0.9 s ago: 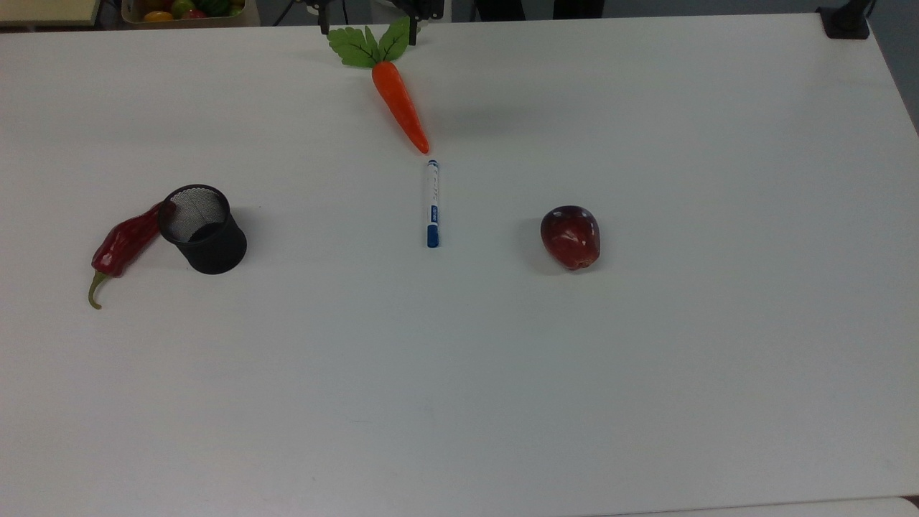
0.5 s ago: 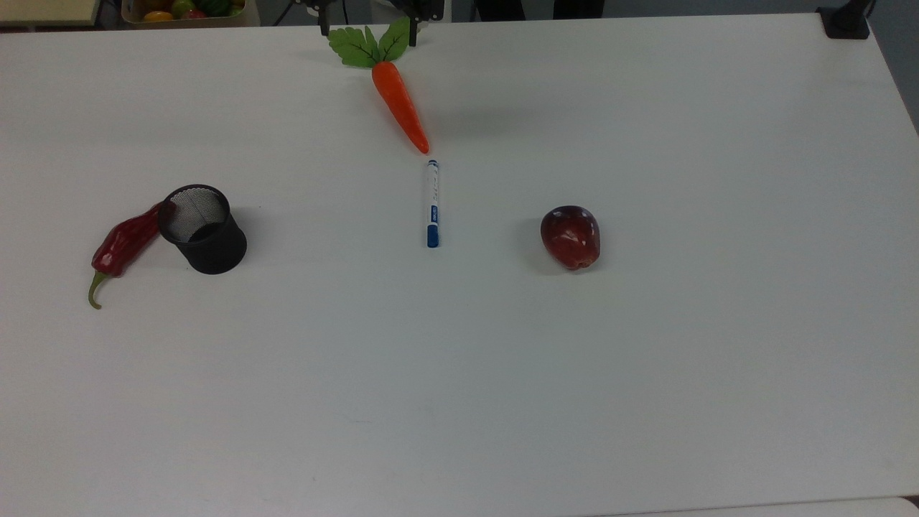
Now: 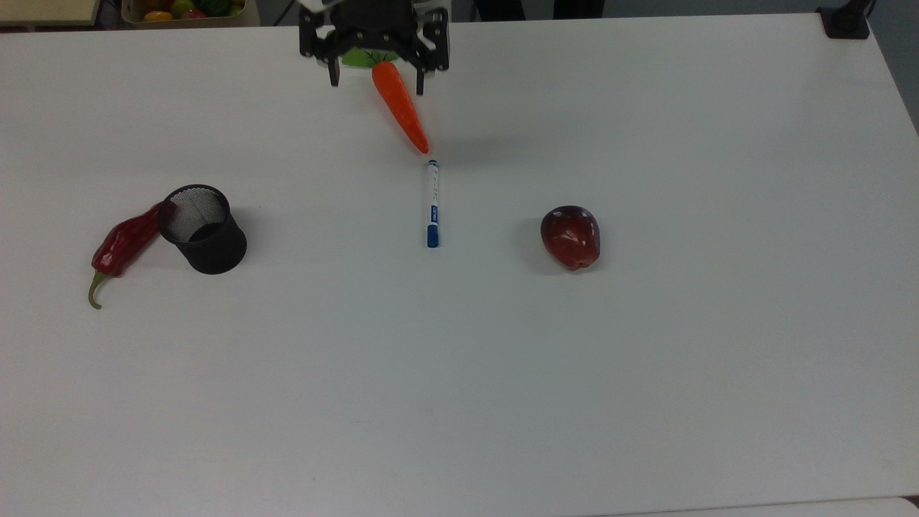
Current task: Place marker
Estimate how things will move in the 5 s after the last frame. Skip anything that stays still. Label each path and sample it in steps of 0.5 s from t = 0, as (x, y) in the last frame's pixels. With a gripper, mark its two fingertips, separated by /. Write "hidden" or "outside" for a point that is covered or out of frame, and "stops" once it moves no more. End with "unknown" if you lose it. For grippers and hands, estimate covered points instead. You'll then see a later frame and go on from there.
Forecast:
white marker with blue cap: (432, 204) (432, 204) (432, 204) (432, 204) (432, 204) (432, 204) (433, 201) (430, 152) (374, 124) (268, 161) (188, 187)
gripper: (338, 81)/(415, 88) (364, 161)/(433, 168) (394, 199)/(457, 203) (411, 220)/(454, 221) (422, 224)/(444, 224) (426, 225)/(440, 226) (429, 226)/(440, 226) (423, 178)/(436, 179) (371, 137)/(384, 139) (254, 174)/(267, 177) (162, 195)/(174, 200)

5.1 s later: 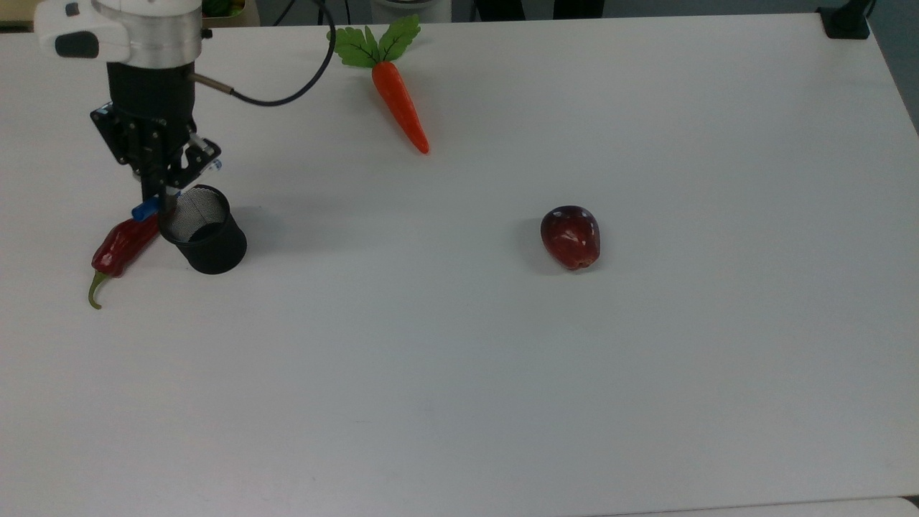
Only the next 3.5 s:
white marker with blue cap: (177, 191) (155, 218) (161, 220) (169, 220) (190, 229) (197, 231) stops
gripper: (154, 201)/(166, 206) (126, 231)/(138, 236) (134, 231)/(146, 237) (143, 232)/(155, 237) (132, 225)/(168, 241) (124, 218)/(178, 241) (153, 202)/(223, 231) (295, 142)/(369, 163)

